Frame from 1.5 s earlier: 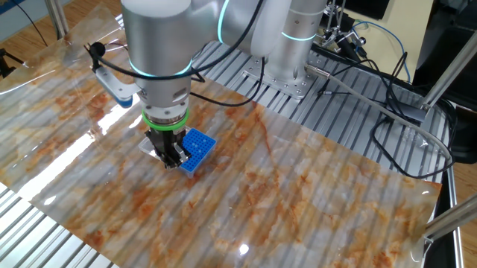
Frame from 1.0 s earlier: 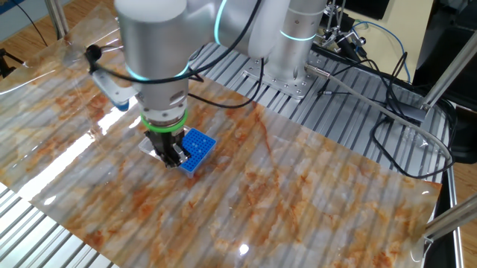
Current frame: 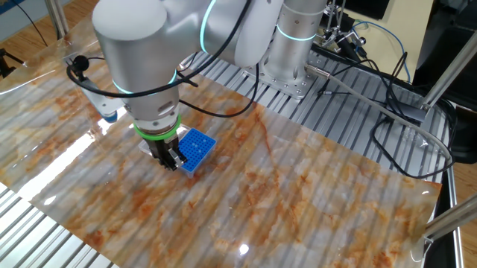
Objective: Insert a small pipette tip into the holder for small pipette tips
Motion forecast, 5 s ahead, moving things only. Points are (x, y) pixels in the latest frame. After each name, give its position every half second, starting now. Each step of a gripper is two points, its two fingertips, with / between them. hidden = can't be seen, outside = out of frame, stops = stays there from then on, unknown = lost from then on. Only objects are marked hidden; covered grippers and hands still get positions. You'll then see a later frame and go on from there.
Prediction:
small clear pipette tip: (173, 170) (173, 171) (174, 171) (173, 169) (171, 167) (172, 162) (173, 160) stops
gripper: (170, 167)/(169, 166) (170, 168)/(169, 167) (171, 167)/(170, 166) (170, 167)/(170, 167) (169, 164)/(168, 163) (172, 161)/(171, 160) (173, 158)/(172, 158) stops

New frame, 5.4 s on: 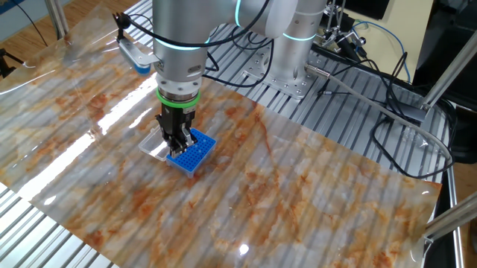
small clear pipette tip: (174, 158) (174, 158) (174, 158) (176, 157) (177, 157) (178, 156) (180, 156) (182, 155) stops
gripper: (175, 156)/(174, 155) (176, 156)/(175, 155) (176, 156)/(175, 155) (177, 156)/(177, 155) (179, 156)/(178, 155) (181, 154)/(180, 153) (182, 153)/(181, 153) (185, 152)/(184, 151) (187, 152)/(186, 150) stops

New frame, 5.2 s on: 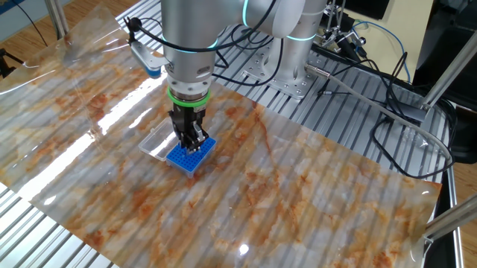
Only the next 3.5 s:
gripper: (189, 152)/(186, 148) (189, 153)/(186, 148) (189, 153)/(185, 148) (190, 136)/(189, 135) (189, 135)/(189, 135) (193, 128)/(193, 128) (196, 122)/(196, 122) (201, 120)/(201, 120)

